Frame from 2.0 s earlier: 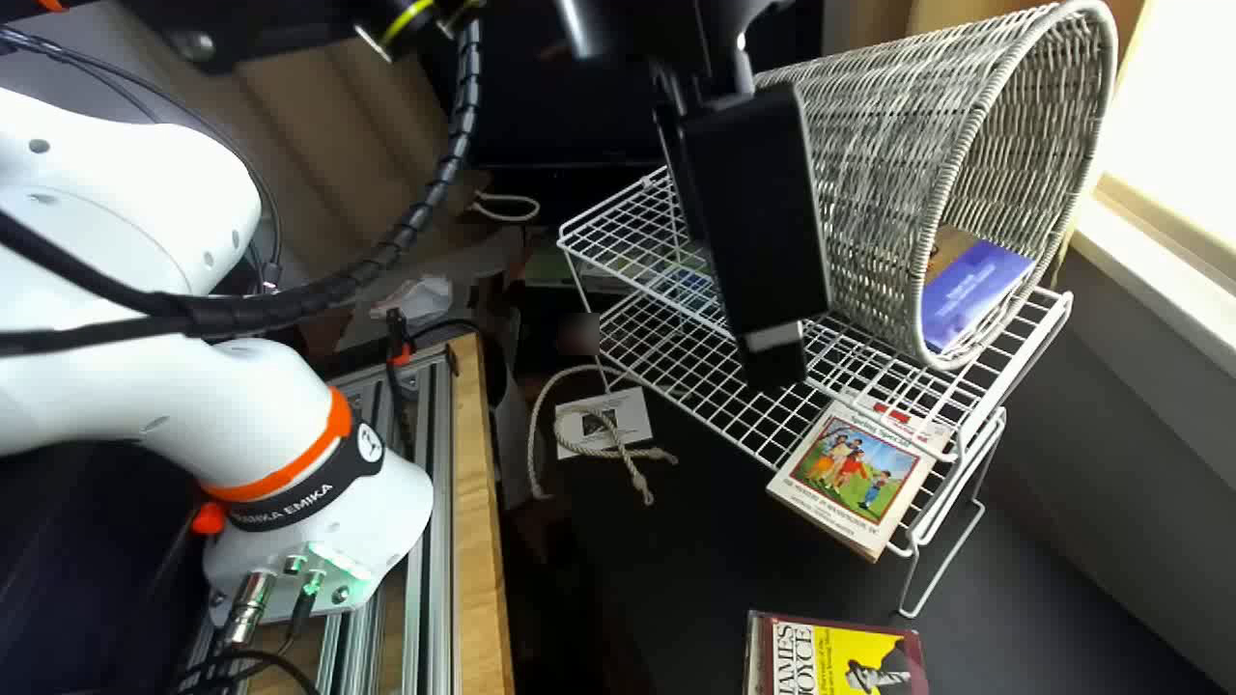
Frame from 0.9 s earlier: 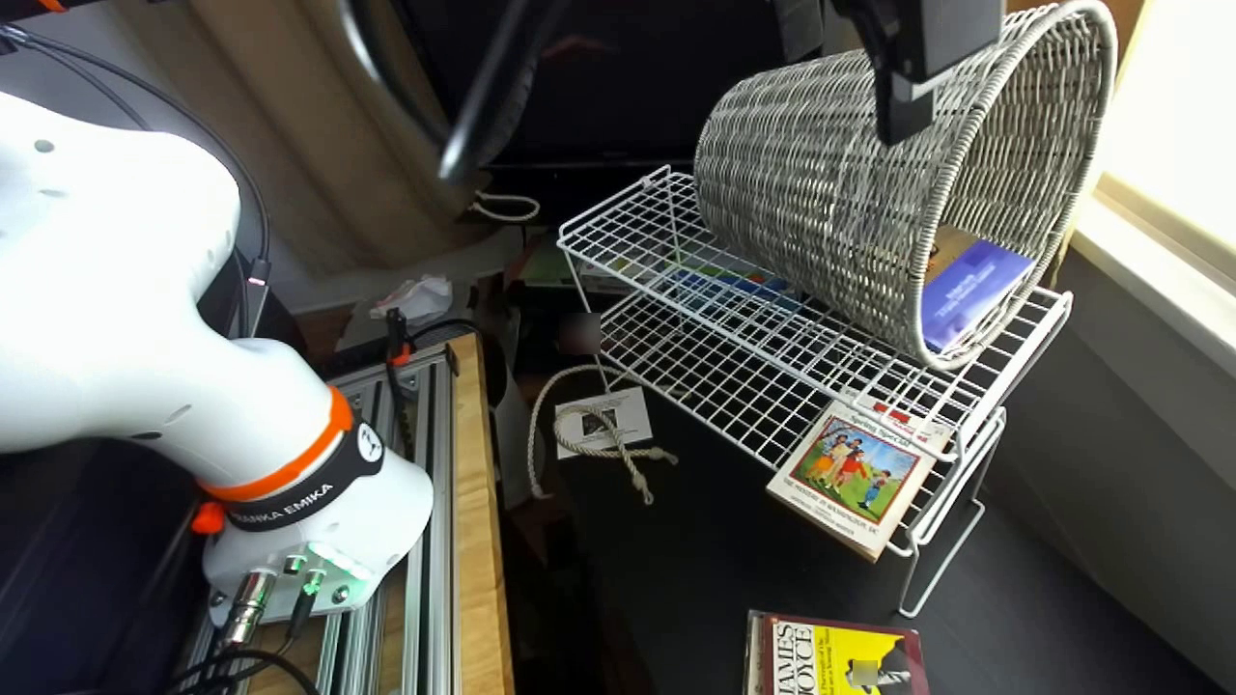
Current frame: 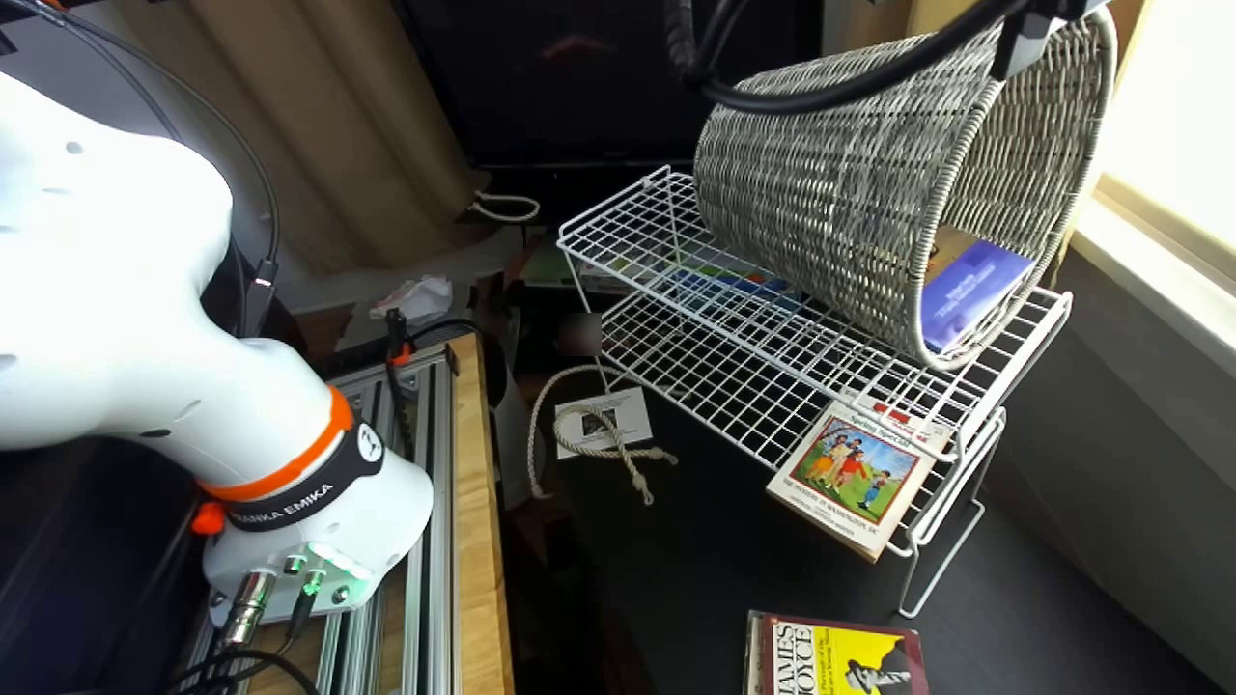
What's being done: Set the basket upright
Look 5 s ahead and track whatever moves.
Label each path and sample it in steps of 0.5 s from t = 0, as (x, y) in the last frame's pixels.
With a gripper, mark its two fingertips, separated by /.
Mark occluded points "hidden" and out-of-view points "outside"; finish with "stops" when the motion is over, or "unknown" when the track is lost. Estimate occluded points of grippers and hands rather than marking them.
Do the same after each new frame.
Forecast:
grey wicker basket: (912, 178) (912, 178) (912, 178) (912, 178) (912, 178) (912, 177) (912, 176) (929, 154) (946, 133) (961, 116) (969, 119)
blue book: (956, 278) (956, 278) (956, 278) (956, 278) (954, 278) (942, 275) (929, 272) (966, 249) (1002, 225) (1036, 205) (1059, 198)
black robot gripper: (1010, 75)/(886, 2) (1010, 93)/(921, 22) (1003, 107)/(924, 30) (995, 120)/(926, 36) (989, 127)/(929, 43) (987, 98)/(947, 44) (985, 69)/(966, 44) outside outside outside outside

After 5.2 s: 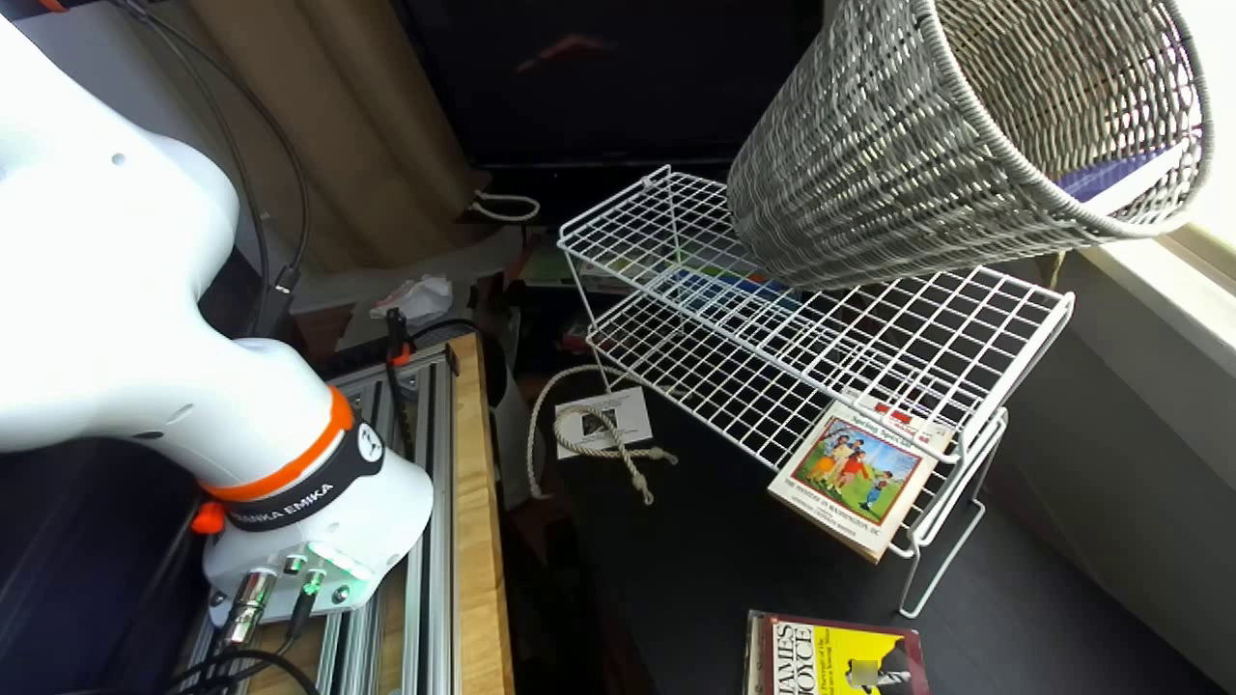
grey wicker basket: (971, 120) (970, 116) (971, 117) (968, 120) (963, 123) (957, 127) (940, 135) (923, 139) (912, 142) (890, 145) (860, 148)
blue book: (1068, 195) (1081, 173) (1098, 167) (1101, 157) (1102, 147) (1097, 137) (1070, 127) (1045, 119) (1034, 115) (1008, 110) (969, 104)

